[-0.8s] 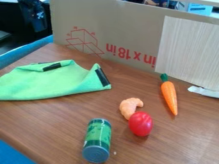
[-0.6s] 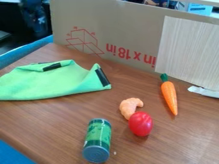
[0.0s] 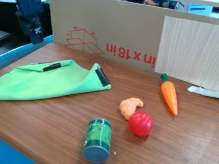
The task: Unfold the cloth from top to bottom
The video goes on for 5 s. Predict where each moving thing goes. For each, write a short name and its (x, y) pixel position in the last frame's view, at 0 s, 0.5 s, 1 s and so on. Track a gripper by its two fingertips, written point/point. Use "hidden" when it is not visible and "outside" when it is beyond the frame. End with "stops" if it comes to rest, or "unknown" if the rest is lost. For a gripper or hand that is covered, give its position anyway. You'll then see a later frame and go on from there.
green cloth: (51, 81) (51, 81) (51, 81) (51, 81) (51, 81) (51, 81) (51, 80) (51, 79) (51, 74) (51, 76) (52, 80)
robot gripper: (38, 43)/(27, 38) (36, 51)/(27, 42) (41, 60)/(32, 49) (46, 66)/(37, 55) (50, 70)/(42, 59) (53, 70)/(46, 63) (54, 68)/(49, 66) (54, 67)/(50, 66) (50, 53)/(46, 51) (41, 59)/(38, 56) (34, 72)/(31, 67)

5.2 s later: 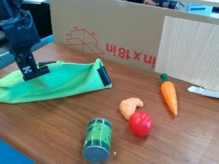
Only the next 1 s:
green cloth: (52, 82) (49, 89) (52, 106)
robot gripper: (32, 77)/(29, 73) (23, 97)/(19, 91) (25, 115)/(15, 102)

